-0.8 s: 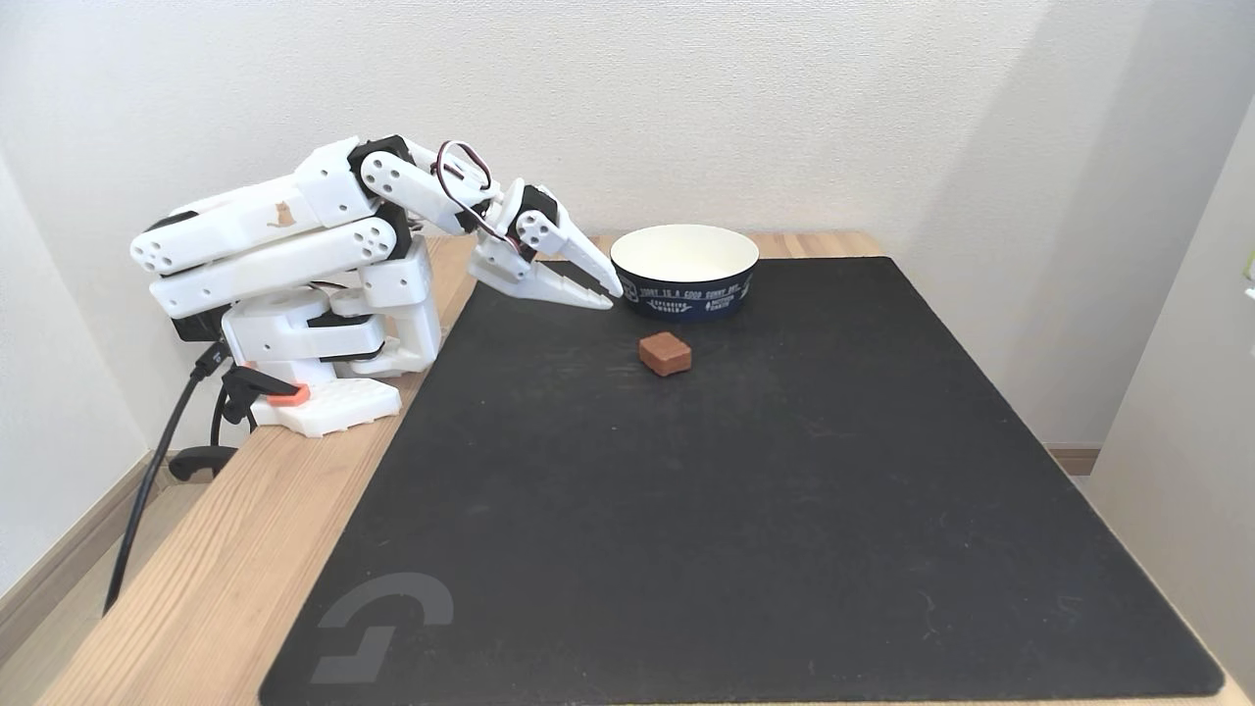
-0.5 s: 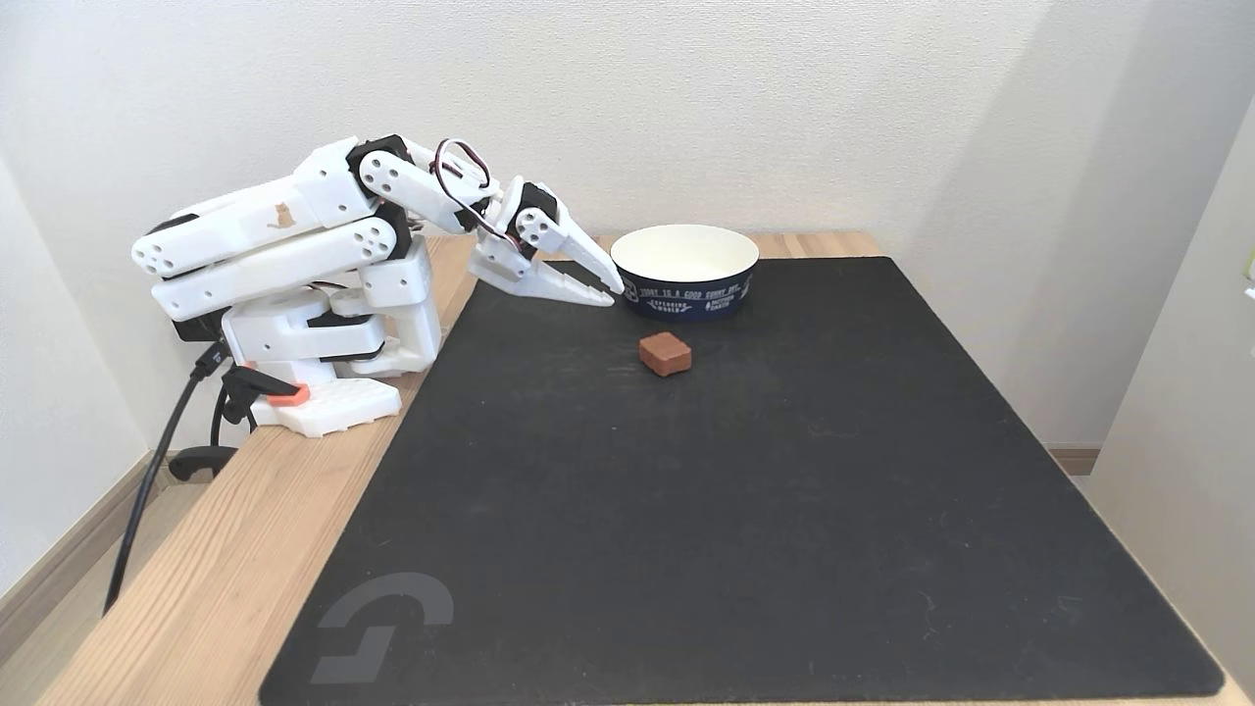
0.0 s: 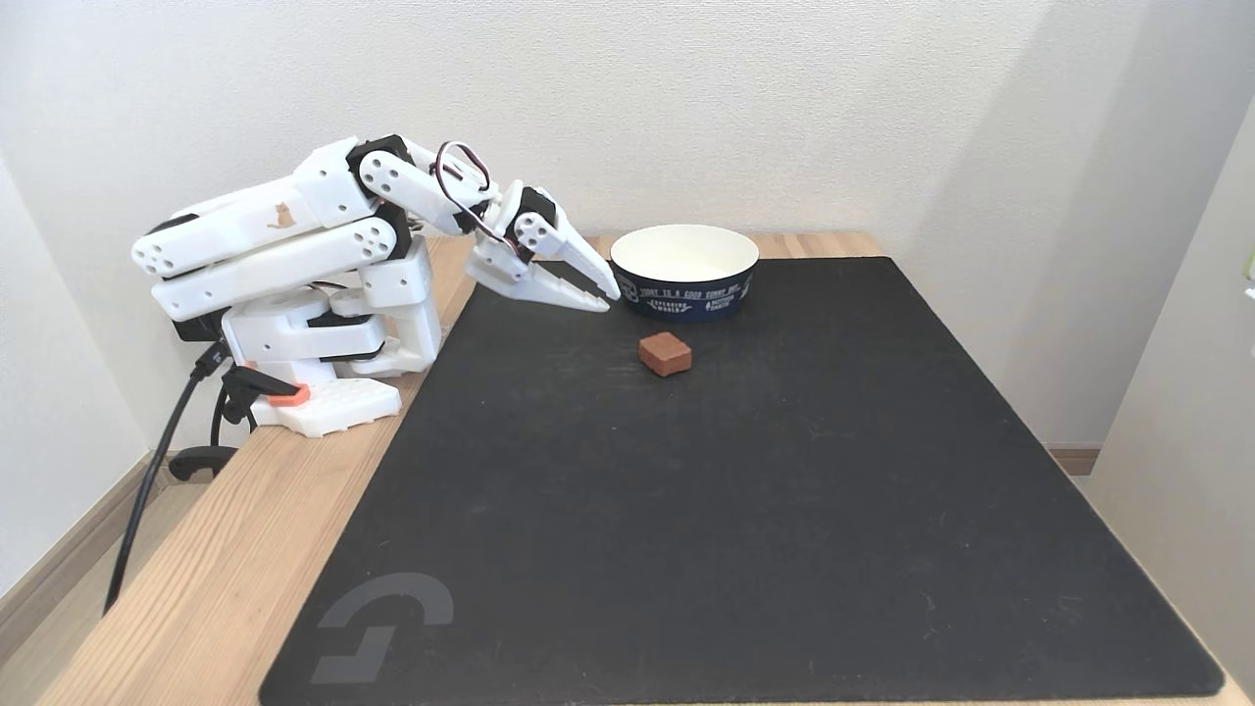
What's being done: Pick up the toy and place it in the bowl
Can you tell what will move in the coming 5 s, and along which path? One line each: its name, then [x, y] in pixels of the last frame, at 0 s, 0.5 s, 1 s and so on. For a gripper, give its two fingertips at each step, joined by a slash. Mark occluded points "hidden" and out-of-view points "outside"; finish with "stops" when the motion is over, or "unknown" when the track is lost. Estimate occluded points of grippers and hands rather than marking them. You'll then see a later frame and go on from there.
small brown block: [665, 353] [665, 353] [665, 353] [665, 353] [665, 353] [666, 353] [678, 317] [700, 225] [701, 265] [708, 280] [708, 280]
white robot gripper: [608, 308]/[618, 296] [606, 310]/[616, 298] [606, 311]/[642, 267] [606, 313]/[666, 277] [625, 333]/[689, 310] [644, 358]/[699, 339] [656, 331]/[701, 312] [684, 245]/[712, 220] [679, 249]/[703, 221] [648, 258]/[660, 247] [604, 308]/[616, 296]

